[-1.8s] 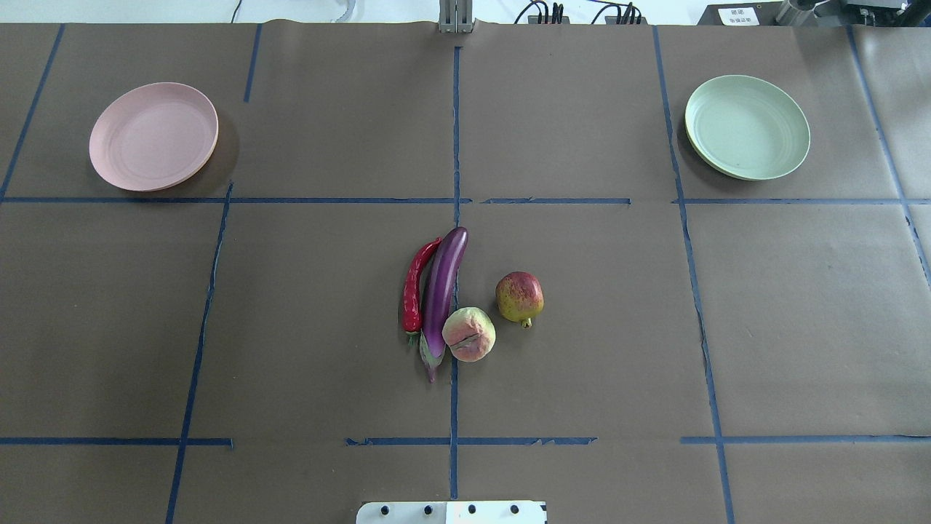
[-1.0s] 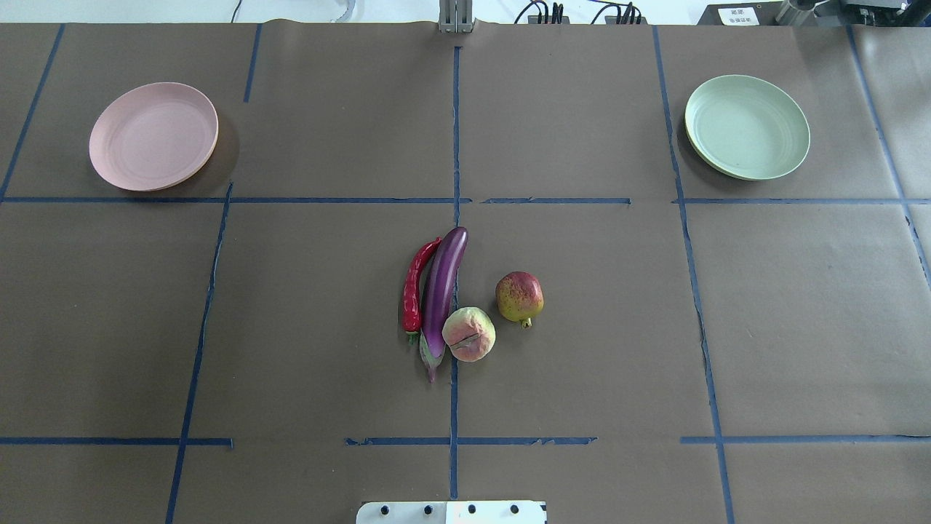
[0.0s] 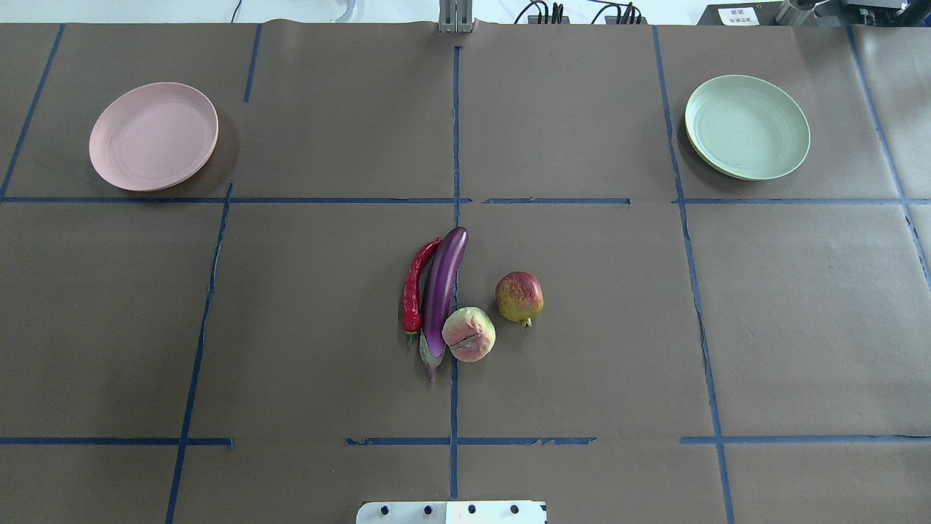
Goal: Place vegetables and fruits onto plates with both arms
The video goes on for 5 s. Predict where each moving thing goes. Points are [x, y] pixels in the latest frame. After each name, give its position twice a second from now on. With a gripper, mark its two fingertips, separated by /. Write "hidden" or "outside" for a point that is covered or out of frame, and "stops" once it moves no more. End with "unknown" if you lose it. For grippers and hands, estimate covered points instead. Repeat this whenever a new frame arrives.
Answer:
pomegranate: [519, 297] [519, 297] [519, 297] [519, 297] [521, 297] [522, 297] [520, 295] [534, 285] [646, 200] [742, 127] [752, 118]
robot's left gripper: outside outside outside outside outside outside outside outside outside outside/[16, 232] [195, 236]/[246, 235]
robot's right gripper: outside outside [749, 216]/[800, 221] [545, 257]/[600, 265] [486, 284]/[542, 289] [485, 282]/[540, 286] [498, 287]/[549, 290] [502, 280]/[549, 284] [582, 189]/[633, 195] [726, 116]/[777, 116] [765, 113]/[812, 111]

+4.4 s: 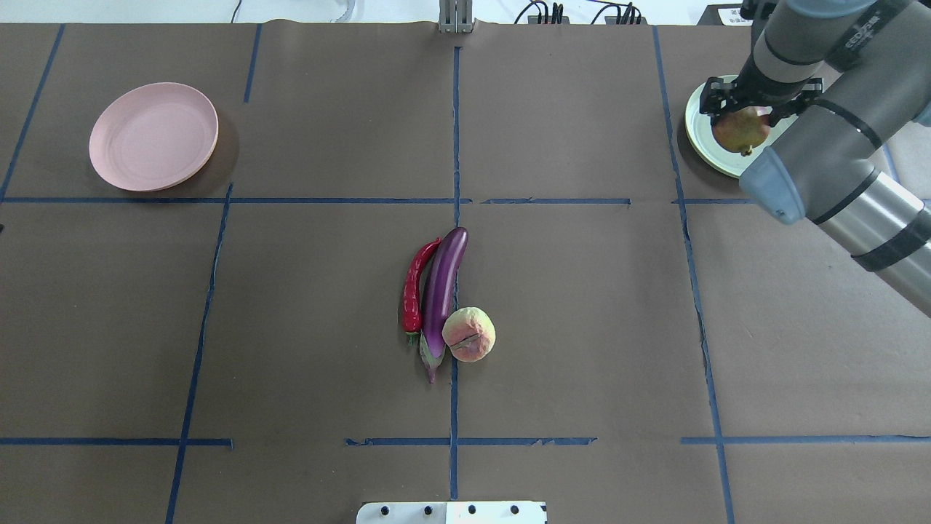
pomegranate: [740, 128] [750, 119] [761, 110] [771, 101] stops
purple eggplant: [441, 298] [441, 298] [441, 298] [441, 298] [441, 298] [441, 298] [383, 232] [307, 144] [226, 79] [149, 84] [158, 96]
pale peach: [468, 333] [468, 333] [468, 333] [468, 333] [468, 333] [468, 333] [473, 339] [480, 348] [484, 354] stops
robot's left gripper: outside [160, 230]/[210, 229] [337, 270]/[392, 270] [392, 272]/[445, 273] [423, 272]/[471, 274] [433, 278]/[464, 280] [440, 219]/[460, 217] [338, 106]/[358, 101] [207, 48]/[227, 47] [133, 62]/[155, 63] [118, 68]/[168, 71]
robot's right gripper: [711, 123]/[763, 125] [764, 113]/[811, 112] [755, 109]/[808, 107] [741, 113]/[793, 113] [738, 114]/[789, 114] [736, 116]/[787, 117] [689, 133]/[739, 144] [565, 222]/[616, 241] [487, 304]/[539, 329] [470, 333]/[524, 357] [463, 339]/[516, 362]

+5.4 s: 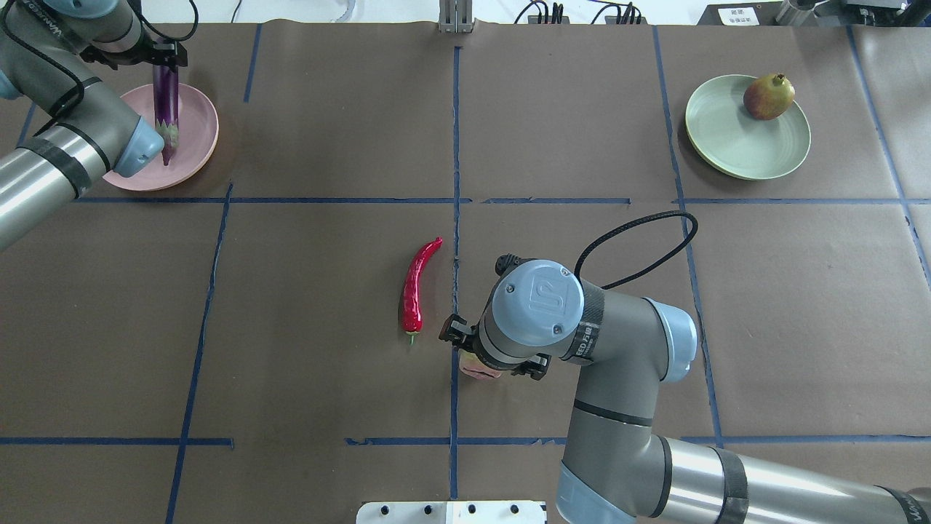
pale peach: [484, 354] [529, 282] [586, 219] [668, 175] [749, 130] [760, 123] stops
red chili pepper: [416, 287] [416, 287] [416, 287] [416, 287] [416, 287] [416, 284] [415, 281] [402, 266] [271, 156] [167, 109] [174, 113]
robot's left gripper: [121, 66]/[176, 69] [190, 77]/[241, 73] [314, 179]/[362, 175] [379, 246]/[427, 245] [394, 260]/[445, 259] [398, 271]/[444, 271] [408, 283]/[419, 284] [395, 259]/[406, 259] [245, 138]/[257, 135] [150, 102]/[161, 102] [131, 88]/[174, 85]
robot's right gripper: [461, 347]/[511, 368] [474, 317]/[514, 335] [609, 171]/[649, 186] [731, 112]/[773, 118] [741, 113]/[787, 118] [734, 109]/[787, 114] [732, 108]/[786, 113] [731, 95]/[786, 101] [717, 81]/[771, 92] [703, 93]/[757, 105] [722, 105]/[775, 118]

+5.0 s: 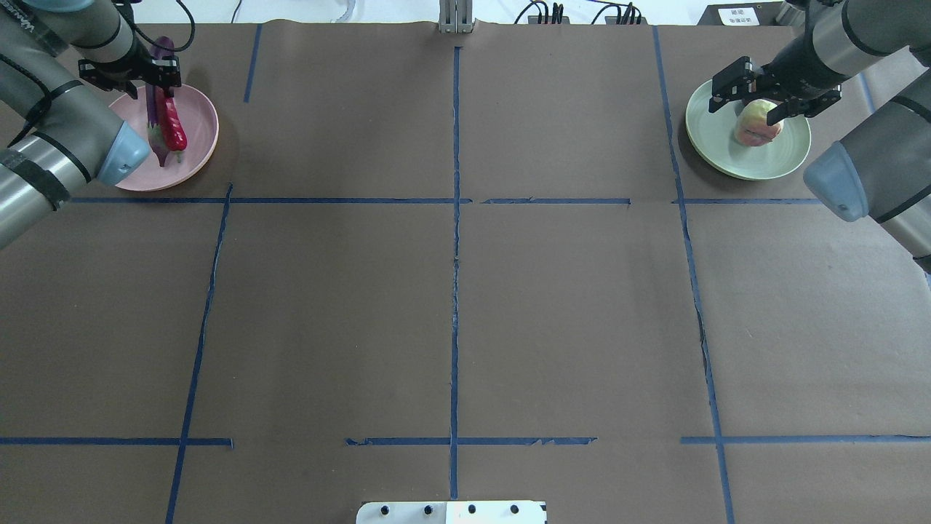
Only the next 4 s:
red chili pepper: [172, 114] [192, 112] stops
robot's left gripper: [133, 90]/[174, 87] [72, 100]/[126, 98] outside outside outside outside outside stops
robot's right gripper: [720, 106]/[773, 118] [801, 82]/[856, 96] outside outside outside outside outside stops

